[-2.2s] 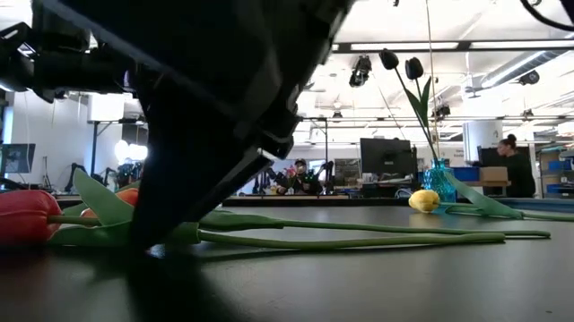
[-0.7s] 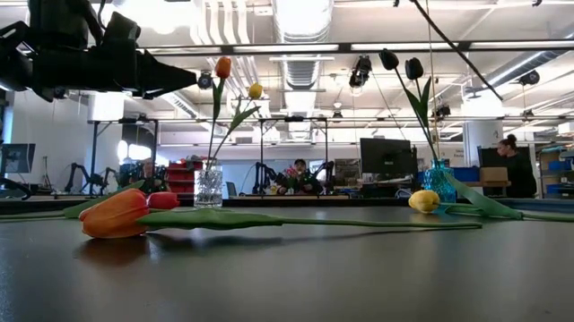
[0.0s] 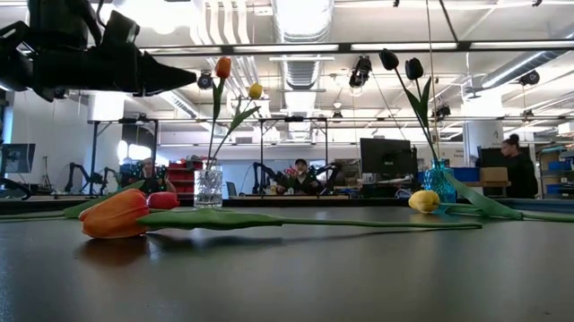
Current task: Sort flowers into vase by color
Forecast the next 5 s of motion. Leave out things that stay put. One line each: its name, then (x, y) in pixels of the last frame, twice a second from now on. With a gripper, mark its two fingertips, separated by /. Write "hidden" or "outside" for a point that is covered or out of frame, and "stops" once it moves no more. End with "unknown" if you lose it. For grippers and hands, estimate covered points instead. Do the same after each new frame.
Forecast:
red tulip: (444, 9) (465, 11) (457, 27) (448, 44) (440, 61) (429, 70) (430, 77) (432, 86) (430, 109) (425, 116) (419, 116)
black tulip: (424, 111) (424, 111) (424, 111) (424, 111) (424, 111) (419, 113) (418, 113) (418, 113) (417, 114) (413, 116) (411, 116)
black tulip: (413, 105) (413, 105) (413, 105) (413, 105) (413, 105) (412, 105) (412, 105) (412, 105) (410, 107) (404, 109) (403, 110)
right gripper: outside outside outside outside (432, 55)/(436, 56) (423, 66)/(427, 67) (425, 72)/(429, 72) (427, 79)/(430, 80) (423, 90)/(427, 91) (416, 92)/(421, 93) (409, 82)/(416, 84)

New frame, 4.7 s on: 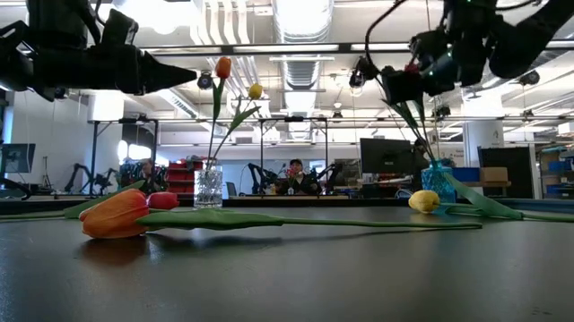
yellow tulip: (486, 206) (486, 206) (486, 206) (486, 206) (486, 206) (486, 206) (486, 206) (462, 192) (423, 169) (366, 133) (285, 75)
left gripper: (196, 77)/(196, 74) (196, 78)/(196, 75) (196, 79)/(196, 76) (196, 79)/(196, 76) (196, 79)/(196, 77) (196, 80)/(196, 77) (196, 80)/(196, 77) (196, 80)/(196, 78) (196, 80)/(196, 78) (200, 81)/(200, 78) (210, 83)/(209, 80)
right gripper: (412, 90)/(417, 91) (411, 81)/(423, 84) (415, 81)/(437, 84) (419, 84)/(443, 85) (425, 85)/(447, 87) (428, 86)/(443, 91) (455, 153)/(465, 154) (440, 168)/(450, 168) (394, 149)/(400, 150) (338, 112)/(342, 114) (270, 47)/(272, 50)

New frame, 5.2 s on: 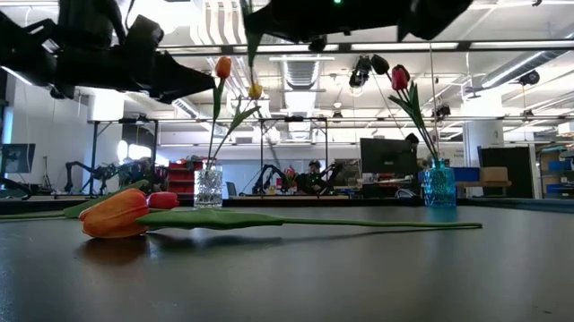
yellow tulip: (252, 52) (237, 50) (233, 45) (225, 40) (217, 35) (209, 36) (202, 46) (196, 55) (206, 80) (204, 93) (205, 102)
left gripper: (214, 83)/(213, 80) (225, 66)/(221, 68) (235, 55)/(239, 61) (230, 49)/(232, 52) (225, 43)/(225, 42) (218, 44)/(217, 41) (209, 54)/(209, 52) (200, 64)/(200, 63) (212, 83)/(211, 81) (207, 95)/(206, 93) (210, 101)/(209, 99)
right gripper: (242, 21)/(244, 25) (228, 18)/(230, 21) (223, 13)/(225, 16) (234, 19)/(239, 21) (245, 26)/(252, 26) (255, 31)/(262, 30) (262, 33)/(268, 32) (269, 36)/(274, 35) stops

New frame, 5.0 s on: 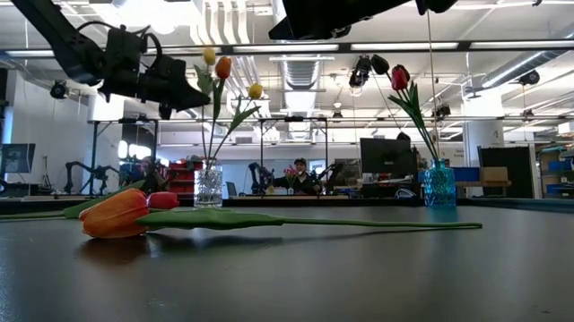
yellow tulip: (205, 102) (209, 113) (210, 118) (210, 118) (210, 118) (214, 119) (220, 121) (227, 123) stops
red tulip: (94, 205) (94, 205) (94, 205) (94, 205) (94, 205) (94, 205) (94, 205) (94, 205) (104, 187) (128, 149) (200, 50)
left gripper: (210, 101)/(209, 99) (209, 105)/(208, 106) (193, 98)/(192, 101) (181, 73)/(176, 72) (179, 69)/(165, 55) (163, 104)/(150, 88) (138, 151)/(133, 141) (113, 199)/(117, 195) (120, 186)/(124, 183) (143, 147)/(145, 145) (212, 28)/(211, 25)
right gripper: (269, 35)/(274, 35) (269, 36)/(274, 36) (270, 60)/(276, 61) (276, 93)/(281, 96) (284, 110)/(289, 114) (287, 113)/(293, 117) (288, 111)/(293, 116) (289, 110)/(293, 115) (286, 109)/(291, 114) (279, 95)/(284, 100) (252, 40)/(259, 46)

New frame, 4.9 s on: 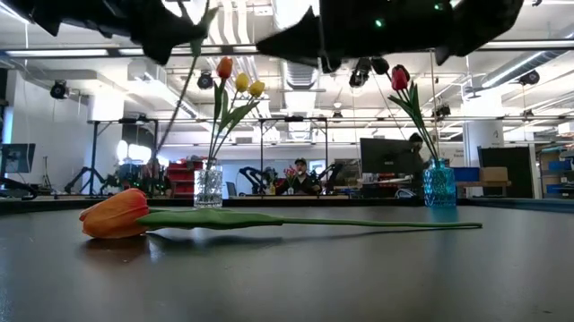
red tulip: (194, 52) (224, 42) (243, 38) hidden hidden (440, 20) (442, 39) (434, 69) (433, 88) (436, 103) (439, 109)
left gripper: (207, 32)/(206, 30) (231, 11)/(229, 9) (245, 2)/(243, 0) (250, 8)/(247, 10) (249, 20)/(244, 18) (247, 32)/(240, 22) stops
right gripper: (256, 46)/(263, 51) (235, 19)/(242, 25) (231, 13)/(235, 18) (253, 8)/(256, 10) (329, 2)/(333, 4) (434, 4)/(439, 4) (438, 31)/(442, 32) (431, 61)/(435, 62) (430, 80)/(435, 81) (433, 89)/(438, 90) (436, 93)/(446, 92)

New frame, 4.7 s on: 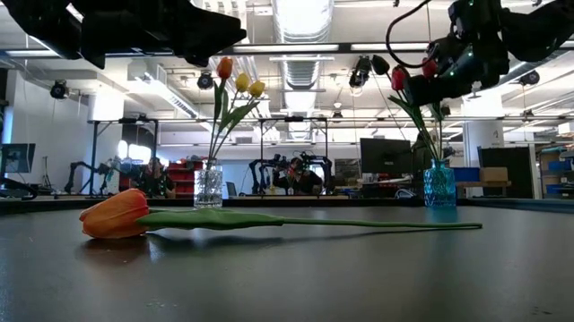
red tulip: (437, 109) (440, 108) (443, 107) (449, 108) (454, 109) stops
orange tulip: (233, 219) (233, 219) (233, 219) (233, 219) (233, 219) (233, 219) (233, 219) (233, 219) (233, 219) (232, 209) (229, 182)
left gripper: (247, 34)/(240, 23) (247, 35)/(240, 24) (247, 36)/(240, 24) (247, 36)/(240, 25) (247, 37)/(240, 26) (245, 41)/(239, 31) (226, 39)/(219, 29) (210, 51)/(204, 45) (213, 67)/(209, 64) (219, 71)/(216, 68) (220, 68)/(217, 66)
right gripper: (434, 92)/(439, 93) (437, 93)/(450, 92) (440, 95)/(460, 91) (438, 79)/(459, 76) (436, 58)/(455, 58) (417, 35)/(427, 36) outside (311, 91)/(318, 94) (268, 144)/(276, 147) (217, 189)/(226, 193) (199, 173)/(206, 175)

